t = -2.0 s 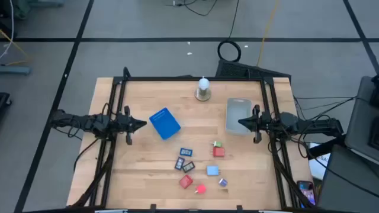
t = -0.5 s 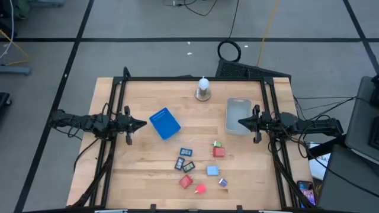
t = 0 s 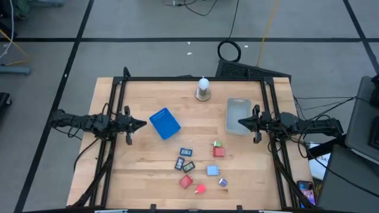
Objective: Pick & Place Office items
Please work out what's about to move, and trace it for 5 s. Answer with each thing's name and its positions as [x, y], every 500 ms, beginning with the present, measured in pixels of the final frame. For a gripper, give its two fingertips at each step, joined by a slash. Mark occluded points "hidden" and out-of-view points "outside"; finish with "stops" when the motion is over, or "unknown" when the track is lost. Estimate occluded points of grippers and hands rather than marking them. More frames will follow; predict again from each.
robot's left gripper: [147, 123]/[147, 124] [147, 123]/[147, 124] [146, 121]/[146, 122] [145, 119]/[145, 120] [148, 120]/[148, 121] [151, 131]/[151, 131] [153, 125]/[153, 125] [162, 121]/[162, 122] [157, 119]/[157, 119] [149, 114]/[149, 114] [147, 112]/[147, 112]
robot's right gripper: [238, 122]/[238, 122] [238, 122]/[238, 122] [238, 122]/[238, 122] [238, 122]/[238, 122] [238, 122]/[238, 122] [238, 124]/[238, 124] [239, 134]/[239, 133] [238, 132]/[238, 132] [237, 132]/[237, 132] [239, 131]/[239, 131] [240, 140]/[240, 140]

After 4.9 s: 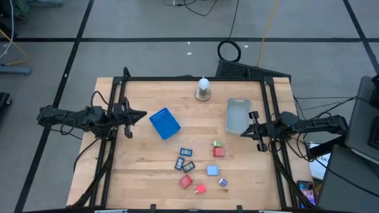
red charger plug: [219, 152] [219, 152] [219, 152] [219, 152] [219, 152] [218, 152] [218, 152] [218, 152] [215, 148] [219, 137] [229, 122]
robot's left gripper: [147, 112]/[147, 112] [149, 115]/[149, 115] [149, 117]/[149, 118] [149, 121]/[149, 122] stops
robot's right gripper: [240, 138]/[240, 138] [232, 131]/[232, 131] [225, 139]/[225, 139] [224, 156]/[223, 146] [222, 157]/[222, 145] [220, 156]/[220, 144] [220, 157]/[219, 147] [220, 156]/[219, 148] [216, 155]/[214, 147] [227, 136]/[226, 128] [234, 127]/[234, 119]

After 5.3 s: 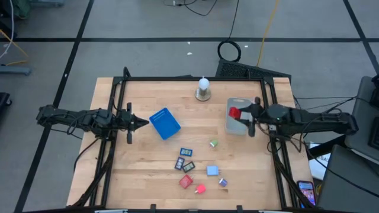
robot's left gripper: [149, 122]/[149, 123] [149, 122]/[149, 123] [149, 122]/[149, 123] [149, 122]/[149, 123] [149, 122]/[149, 123] [149, 122]/[149, 123] [149, 122]/[149, 122] [149, 122]/[149, 123] [149, 120]/[149, 120] [138, 112]/[138, 112] [141, 103]/[141, 103]
robot's right gripper: [236, 117]/[239, 109] [238, 117]/[241, 111] [238, 121]/[241, 115] [236, 119]/[241, 109] [235, 111]/[236, 105] [233, 113]/[233, 112] [234, 119]/[234, 119] [238, 119]/[238, 119] [237, 120]/[237, 120] stops

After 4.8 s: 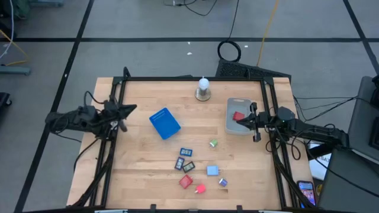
robot's right gripper: [237, 122]/[237, 122] [237, 124]/[237, 124] [237, 124]/[237, 124] [236, 118]/[236, 118] [219, 127]/[219, 127] [215, 139]/[212, 130] [214, 147]/[210, 138] [214, 148]/[209, 139] [214, 146]/[210, 138] [213, 147]/[210, 141] [212, 146]/[210, 142]

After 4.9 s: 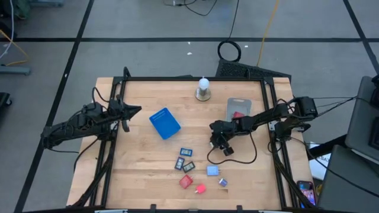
small green charger plug: [214, 144] [214, 137] [231, 125] [238, 121] [237, 115] hidden hidden hidden [242, 110] stops
robot's right gripper: [213, 147]/[211, 143] [214, 140]/[212, 134] [234, 123]/[233, 118] [237, 124]/[237, 119] [235, 112]/[237, 108] [233, 112]/[235, 108] [233, 112]/[235, 108] [231, 111]/[234, 105] [232, 109]/[233, 104] [240, 114]/[240, 113] [239, 116]/[239, 116]

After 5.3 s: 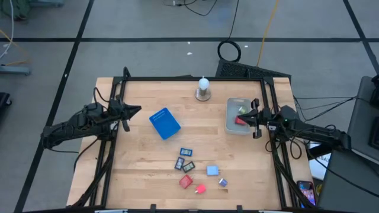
robot's left gripper: [141, 107]/[141, 108] [141, 107]/[142, 108] [142, 109]/[142, 110] [142, 109]/[142, 110] [142, 109]/[142, 110] [142, 109]/[142, 110] [142, 109]/[142, 109] [146, 111]/[146, 112] [170, 119]/[170, 120] [189, 139]/[189, 143] [188, 147]/[186, 160]
robot's right gripper: [238, 117]/[238, 117] [237, 118]/[237, 118] [237, 119]/[237, 118] [235, 123]/[235, 123] [232, 129]/[232, 129] [226, 136]/[226, 136] stops

